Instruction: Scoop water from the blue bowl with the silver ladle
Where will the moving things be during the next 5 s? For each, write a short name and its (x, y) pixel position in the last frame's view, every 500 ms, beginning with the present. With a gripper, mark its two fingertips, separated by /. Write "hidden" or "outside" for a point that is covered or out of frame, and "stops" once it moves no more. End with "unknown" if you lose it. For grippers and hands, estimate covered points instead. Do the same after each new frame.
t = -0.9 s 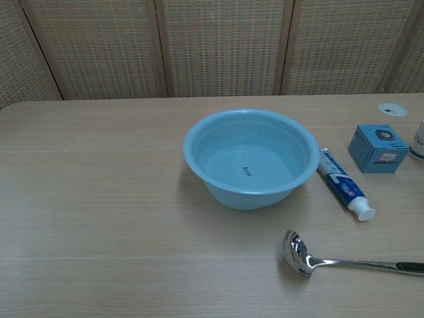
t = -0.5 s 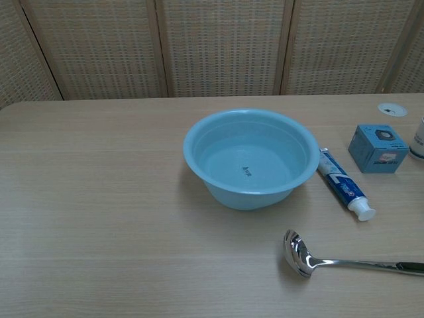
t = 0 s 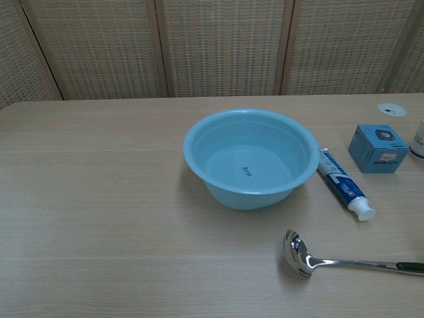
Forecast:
silver ladle: (350, 262) (350, 262) (350, 262) (350, 262) (350, 262) (351, 265) (353, 268) (355, 243) (349, 215) (334, 147) (323, 124)
black two-finger gripper: outside (411, 242)/(423, 268) (404, 253)/(423, 279) (409, 256)/(423, 280) (411, 260)/(423, 280) (412, 263)/(423, 280) (422, 255)/(423, 270) outside outside (417, 132)/(418, 145) (381, 102)/(389, 112)

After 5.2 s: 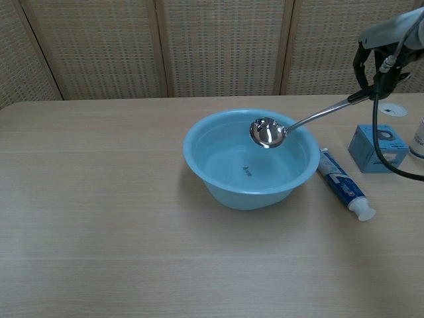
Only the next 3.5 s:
silver ladle: (318, 115) (315, 125) (307, 137) (296, 148) (289, 154) (294, 135) (302, 120) (309, 105)
black two-finger gripper: (366, 89)/(377, 99) (352, 93)/(364, 103) (345, 99)/(356, 109) (335, 115)/(345, 123) (325, 127)/(335, 134) (336, 110)/(346, 118) (344, 94)/(354, 102) (352, 78)/(361, 87)

